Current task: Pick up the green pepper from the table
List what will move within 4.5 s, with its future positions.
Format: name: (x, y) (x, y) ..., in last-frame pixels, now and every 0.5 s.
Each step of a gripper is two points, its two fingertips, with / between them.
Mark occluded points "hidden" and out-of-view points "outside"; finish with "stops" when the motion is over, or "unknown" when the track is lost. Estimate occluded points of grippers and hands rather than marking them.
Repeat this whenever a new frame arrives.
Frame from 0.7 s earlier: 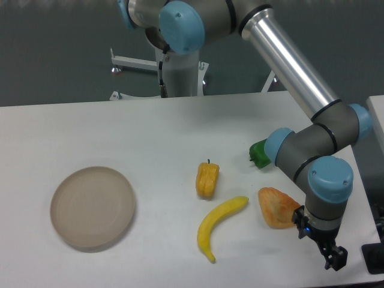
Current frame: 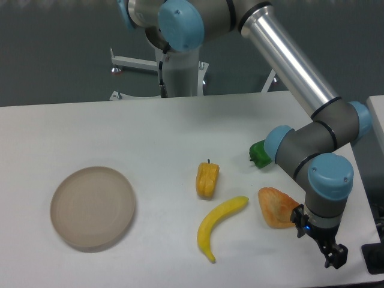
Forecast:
green pepper: (266, 152) (266, 152) (266, 152) (266, 152) (266, 152) (266, 152) (266, 152) (269, 154) (272, 156) (275, 158)
gripper: (328, 263)/(302, 236) (329, 254)/(301, 229) (327, 208)/(298, 185) (321, 170)/(294, 148) (307, 154)/(283, 133) (294, 153)/(271, 132) (284, 153)/(263, 133) (281, 153)/(259, 134) (275, 150)/(267, 142) (288, 155)/(280, 148)

